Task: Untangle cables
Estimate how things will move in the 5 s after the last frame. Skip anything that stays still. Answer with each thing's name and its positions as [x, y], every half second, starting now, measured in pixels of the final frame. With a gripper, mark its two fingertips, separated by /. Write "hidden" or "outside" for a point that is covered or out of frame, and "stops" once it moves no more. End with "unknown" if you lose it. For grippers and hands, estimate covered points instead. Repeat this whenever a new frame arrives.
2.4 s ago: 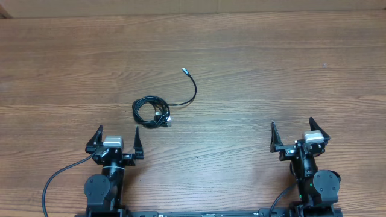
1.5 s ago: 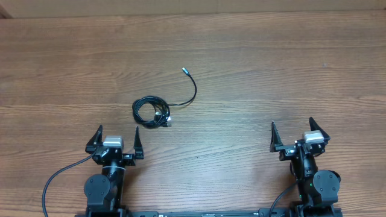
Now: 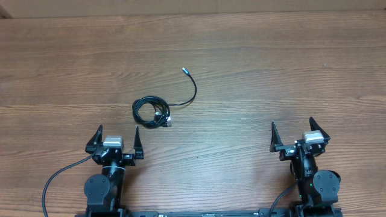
robot's left gripper: [103, 126]/[136, 127] [103, 126]/[136, 127] [103, 126]/[136, 127] [103, 126]/[136, 127] [103, 126]/[136, 127] [103, 126]/[136, 127] [103, 126]/[136, 127] [103, 126]/[136, 127] [104, 126]/[136, 127] [110, 132]/[142, 135] [118, 129]/[150, 138]
robot's right gripper: [275, 123]/[308, 118] [275, 123]/[308, 118] [275, 123]/[308, 118] [274, 123]/[308, 118] [275, 123]/[308, 118] [274, 123]/[308, 118] [274, 123]/[308, 118] [266, 126]/[297, 118] [259, 131]/[286, 119] [265, 128]/[292, 118] [266, 112]/[293, 108]

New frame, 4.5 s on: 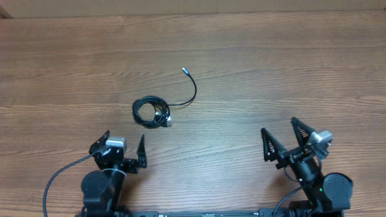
robot's left gripper: [110, 132]/[142, 135] [118, 129]/[150, 138] [141, 127]/[166, 131] [149, 132]/[169, 128] [159, 130]/[160, 130] [160, 130]/[160, 130] [160, 130]/[160, 130] [158, 128]/[158, 128] [158, 121]/[158, 121] [163, 125]/[163, 125] [178, 130]/[180, 130]
robot's right gripper: [265, 128]/[292, 118] [266, 112]/[293, 108] [252, 100]/[276, 102] [240, 104]/[254, 109] [238, 105]/[251, 111] [231, 105]/[247, 111] [212, 107]/[234, 113] [204, 111]/[227, 119] stops

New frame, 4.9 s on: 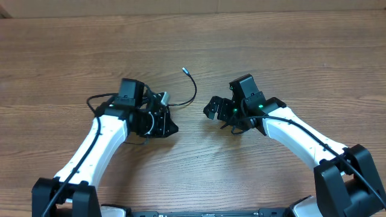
coiled black cable bundle: [157, 108] [157, 108] [157, 108] [157, 108] [157, 108] [157, 113] [161, 118] [168, 120] [173, 122] stops
robot's left gripper: [176, 130]/[178, 129] [179, 134]/[182, 134] [177, 131]/[181, 130] [176, 124]/[176, 124] [150, 107]/[151, 107] [148, 122]/[148, 122] [174, 129]/[174, 129] [178, 119]/[179, 119] [141, 117]/[149, 115] [141, 127]/[150, 125] [143, 130]/[151, 128]
robot's right gripper: [206, 111]/[230, 119] [207, 111]/[230, 119] [207, 111]/[230, 119] [217, 114]/[220, 115] [218, 113]/[222, 115] [215, 113]/[225, 116] stops

